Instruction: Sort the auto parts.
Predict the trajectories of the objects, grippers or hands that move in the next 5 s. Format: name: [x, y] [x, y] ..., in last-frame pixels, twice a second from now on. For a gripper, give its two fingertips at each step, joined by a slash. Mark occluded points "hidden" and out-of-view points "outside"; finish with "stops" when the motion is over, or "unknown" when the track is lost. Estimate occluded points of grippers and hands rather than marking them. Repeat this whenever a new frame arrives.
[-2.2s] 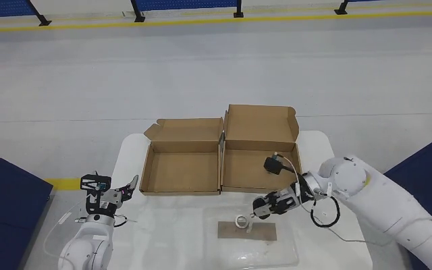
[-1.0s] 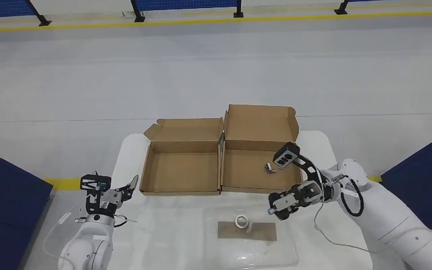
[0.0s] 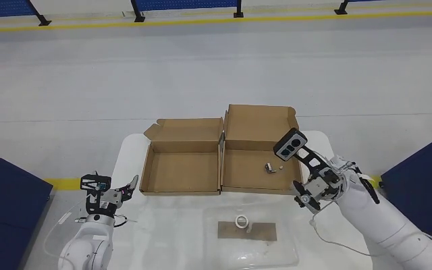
small metal bolt: [305, 199] [324, 175] [332, 155] [330, 148] [330, 151] [330, 155] [328, 158] [325, 158] [322, 159] [320, 159] [313, 168]
right gripper: [307, 201]/[302, 196] [321, 178]/[326, 173] [329, 159]/[335, 153] [327, 151]/[333, 146] [326, 155]/[333, 149] [326, 158]/[332, 153] [325, 161]/[331, 155] [322, 161]/[328, 156] [318, 162]/[325, 156] [317, 162]/[323, 157] [312, 171]/[315, 166]

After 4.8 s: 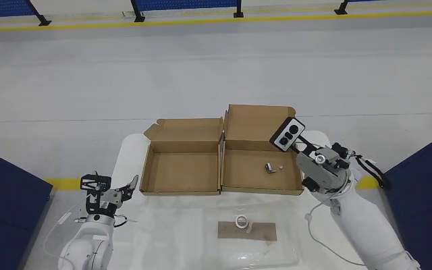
small metal bolt: [320, 159] [304, 182] [294, 197] [276, 175] [270, 163] [271, 158] [273, 154] hidden hidden hidden hidden
right gripper: [317, 162]/[323, 157] [304, 184]/[304, 179] [296, 199]/[295, 194] [279, 177]/[278, 173] [273, 166]/[272, 162] [273, 162]/[272, 156] [274, 157]/[273, 151] [273, 157]/[272, 151] [273, 158]/[270, 153] [274, 159]/[271, 154] [275, 161]/[272, 157]

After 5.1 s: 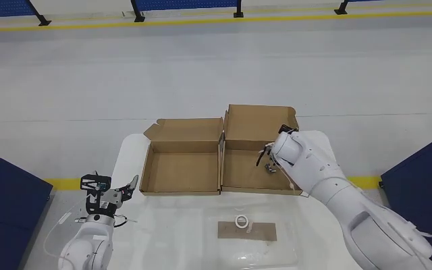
right gripper: [275, 162]/[273, 157] [275, 163]/[273, 158] [278, 165]/[271, 156] [279, 165]/[267, 152] [279, 162]/[262, 144] [277, 164]/[259, 145] [275, 168]/[259, 149] [283, 175]/[270, 153] [290, 184]/[282, 160] [298, 194]/[297, 171] [307, 204]/[312, 183]

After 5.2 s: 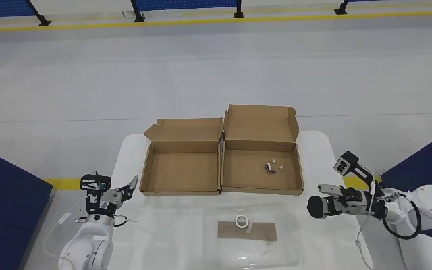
left gripper: [138, 175]/[96, 171] [157, 186]/[119, 176] [177, 196]/[143, 180] [196, 211]/[169, 189] [209, 224]/[190, 197] [217, 232]/[206, 203] [226, 235]/[217, 206] [236, 238]/[228, 208] [243, 240]/[236, 210] [247, 243]/[239, 213] [245, 245]/[239, 215]

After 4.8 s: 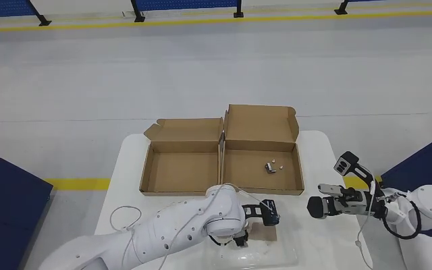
left gripper: [246, 246]/[239, 215] [245, 243]/[240, 214] [246, 239]/[241, 211] [246, 236]/[242, 209] [246, 234]/[242, 209] [246, 233]/[242, 209] [246, 233]/[242, 209] [246, 234]/[242, 211] [247, 236]/[242, 214] [247, 239]/[243, 219] [248, 242]/[243, 224]

